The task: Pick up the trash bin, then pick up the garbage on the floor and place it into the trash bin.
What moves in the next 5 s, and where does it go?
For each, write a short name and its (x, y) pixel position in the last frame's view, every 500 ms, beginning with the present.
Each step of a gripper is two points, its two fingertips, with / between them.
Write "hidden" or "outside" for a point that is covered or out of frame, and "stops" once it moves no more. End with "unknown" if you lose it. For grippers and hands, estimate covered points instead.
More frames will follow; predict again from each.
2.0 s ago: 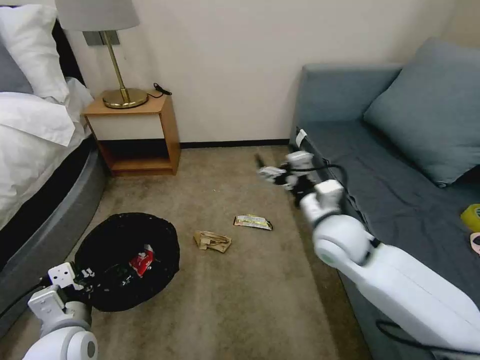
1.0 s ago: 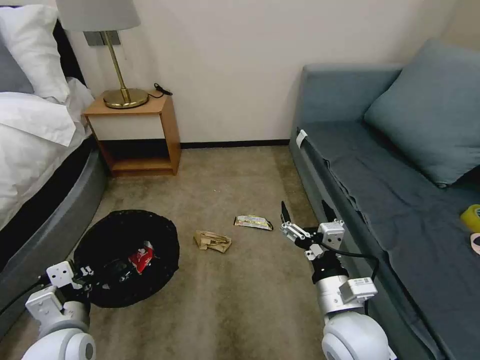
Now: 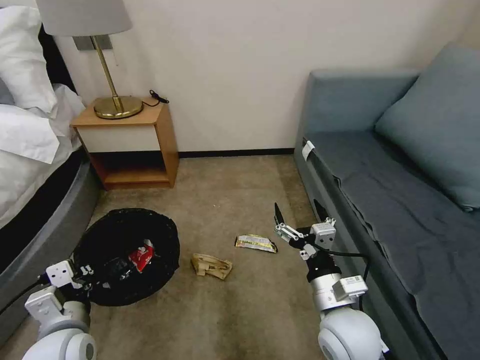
yellow and white snack wrapper: (256, 243) (257, 253) (258, 262) stops
crumpled brown paper bag: (211, 266) (210, 278) (210, 288) (209, 292) stops
robot's left gripper: (83, 261)/(84, 261) (84, 261)/(84, 261) (85, 261)/(85, 261) (85, 261)/(85, 261) (89, 262)/(90, 262) (92, 263)/(93, 263) (92, 266)/(93, 265) (92, 265)/(93, 265) (91, 266)/(91, 265) stops
robot's right gripper: (314, 202)/(277, 207) (311, 202)/(274, 206) (309, 201)/(272, 206) (286, 192)/(254, 203) (264, 208)/(247, 229) (265, 242)/(264, 267) (258, 246)/(258, 269) (264, 247)/(264, 270) (265, 254)/(265, 277) (265, 255)/(264, 276) (263, 259)/(262, 273)

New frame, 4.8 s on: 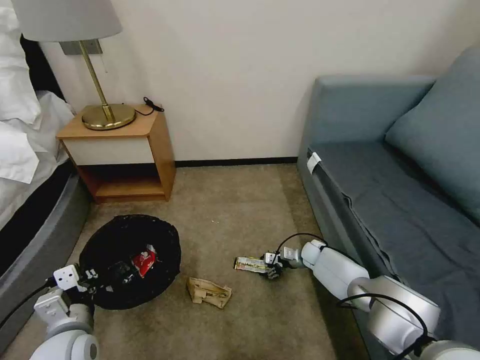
trash bin with black liner: (130, 262) (130, 261) (131, 261) (132, 261) (133, 262) (133, 262) (136, 260) (138, 258) stops
yellow and white snack wrapper: (257, 265) (257, 264) (255, 262) (251, 254) (229, 229) (202, 199) (143, 201) (131, 236) (140, 275) (147, 284) (147, 284)
robot's left gripper: (88, 265)/(89, 264) (89, 264)/(90, 264) (90, 265)/(91, 264) (91, 263)/(92, 263) (91, 264)/(92, 264) (92, 264)/(93, 264) (96, 261)/(96, 261) stops
robot's right gripper: (264, 258)/(263, 274) (263, 260)/(263, 271) (261, 262)/(261, 263) (257, 255)/(257, 255) (252, 230)/(252, 231) (212, 201)/(212, 201) (147, 214)/(147, 214) (143, 234)/(143, 236) (147, 227)/(137, 244) (175, 186)/(156, 214) (222, 186)/(209, 211)

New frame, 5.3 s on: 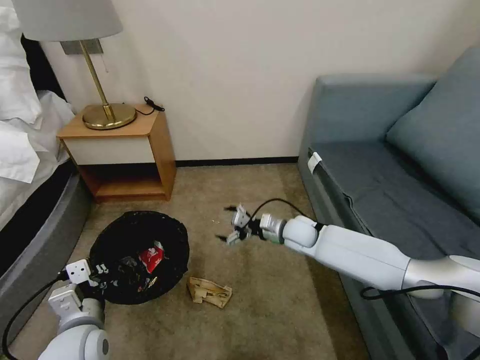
crumpled brown paper bag: (209, 292) (209, 292) (209, 292) (209, 292) (212, 288) (220, 277) (228, 267) (230, 244) (209, 215) (172, 218) (148, 243)
robot's right gripper: (225, 213)/(217, 240) (217, 250)/(213, 278) (208, 273)/(206, 299) (213, 278)/(212, 301) (216, 290)/(216, 298) (217, 293)/(217, 293) (224, 280)/(224, 281) (240, 242)/(240, 243) (222, 212)/(222, 212) (180, 224)/(180, 224) (161, 243)/(161, 243)

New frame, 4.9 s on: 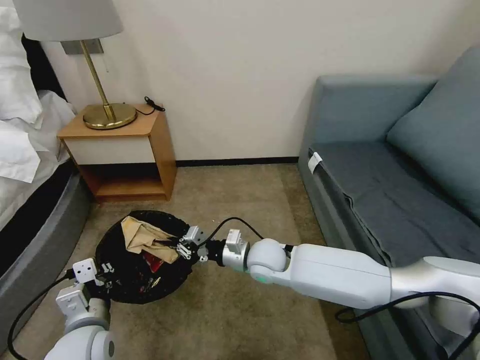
trash bin with black liner: (144, 257) (145, 257) (145, 261) (150, 268) (156, 277) (158, 282) stops
crumpled brown paper bag: (149, 239) (146, 260) (146, 275) (154, 284) (161, 292) (165, 295) (166, 295) (167, 291) stops
robot's left gripper: (103, 257)/(104, 257) (102, 257)/(103, 256) (104, 260)/(105, 260) (109, 274)/(110, 273) (121, 287)/(121, 287) (124, 294)/(124, 293) (116, 288)/(122, 283) (103, 260)/(130, 251) (110, 242)/(146, 239) (120, 234)/(158, 237) (120, 229)/(160, 235)
robot's right gripper: (164, 243)/(164, 243) (158, 242)/(156, 247) (164, 224)/(153, 246) (182, 201)/(167, 225) (190, 198)/(176, 221) (193, 200)/(179, 223) (196, 201)/(182, 223) (204, 188)/(188, 208) (285, 154)/(252, 165) (362, 163)/(320, 164) (367, 184)/(323, 182)

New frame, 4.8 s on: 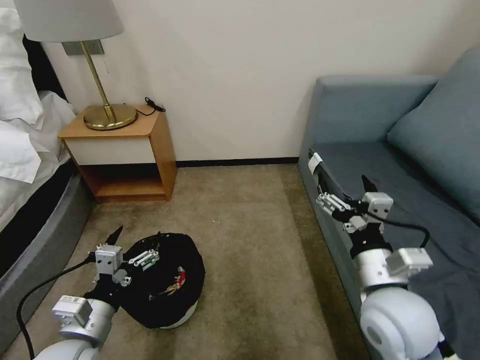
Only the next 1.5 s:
robot's right gripper: (363, 181)/(321, 179) (368, 193)/(323, 191) (362, 201)/(317, 199) (357, 203)/(314, 201)

